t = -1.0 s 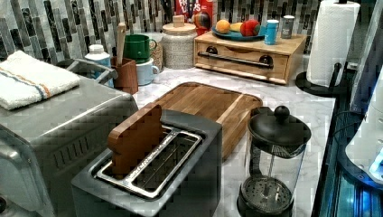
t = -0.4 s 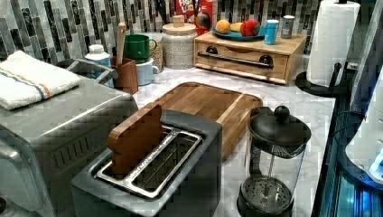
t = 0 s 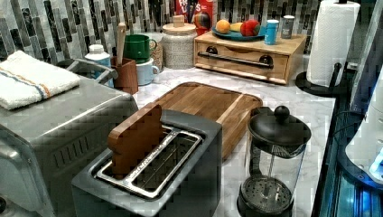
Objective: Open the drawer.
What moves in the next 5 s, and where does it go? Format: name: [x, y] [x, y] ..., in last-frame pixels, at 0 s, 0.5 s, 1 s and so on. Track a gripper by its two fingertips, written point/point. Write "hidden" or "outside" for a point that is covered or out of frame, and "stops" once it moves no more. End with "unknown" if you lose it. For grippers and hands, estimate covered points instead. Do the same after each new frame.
black robot gripper: [158, 26]/[190, 22] [191, 55]/[212, 48] [214, 67]/[230, 60] [223, 51]/[236, 43] [227, 39]/[240, 33] [220, 44]/[232, 36] [218, 52]/[227, 43] [225, 63]/[234, 55] [227, 67]/[236, 59] [221, 68]/[232, 60] [221, 73]/[233, 64]

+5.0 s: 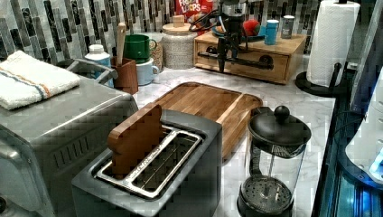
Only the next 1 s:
black robot gripper: [221, 73]/[233, 64] [220, 71]/[235, 62] [214, 71]/[232, 63]

